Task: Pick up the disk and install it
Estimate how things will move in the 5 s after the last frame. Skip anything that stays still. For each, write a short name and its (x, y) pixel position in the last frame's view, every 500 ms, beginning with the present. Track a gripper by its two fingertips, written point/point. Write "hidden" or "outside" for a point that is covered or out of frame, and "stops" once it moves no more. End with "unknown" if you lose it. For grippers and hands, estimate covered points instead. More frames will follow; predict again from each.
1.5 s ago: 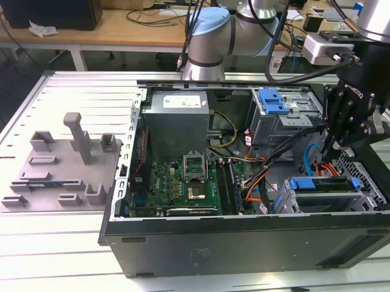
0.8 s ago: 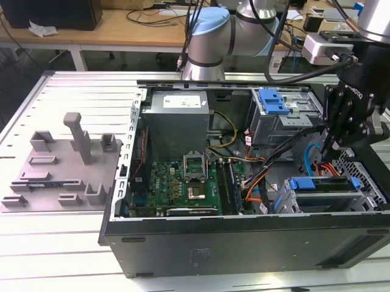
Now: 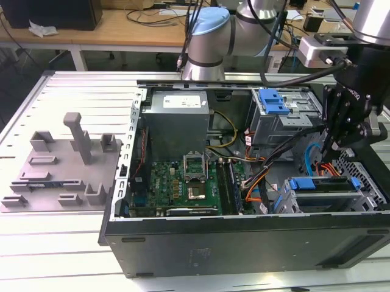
gripper: (328, 154)/(330, 157) (331, 160)/(333, 163) (332, 163)/(334, 166) (333, 165)/(335, 169) (333, 166)/(335, 170) stops

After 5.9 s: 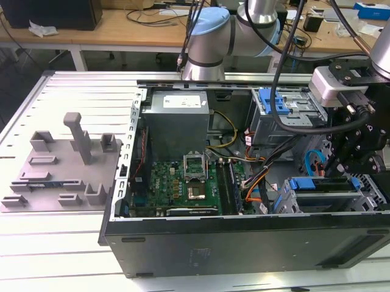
gripper: (332, 169)/(334, 173) (332, 170)/(334, 173) (332, 170)/(334, 173) (332, 171)/(334, 174) (331, 171)/(333, 175) (331, 172)/(333, 175) (331, 173)/(333, 176) (331, 173)/(333, 177) (330, 174)/(332, 177) stops

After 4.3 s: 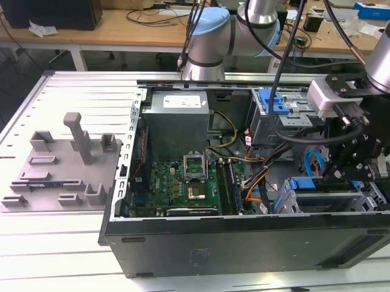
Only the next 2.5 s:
gripper: (330, 175)/(332, 178) (329, 176)/(331, 180) (328, 173)/(332, 181) (332, 166)/(336, 174) (339, 159)/(340, 161) (342, 154)/(342, 154)

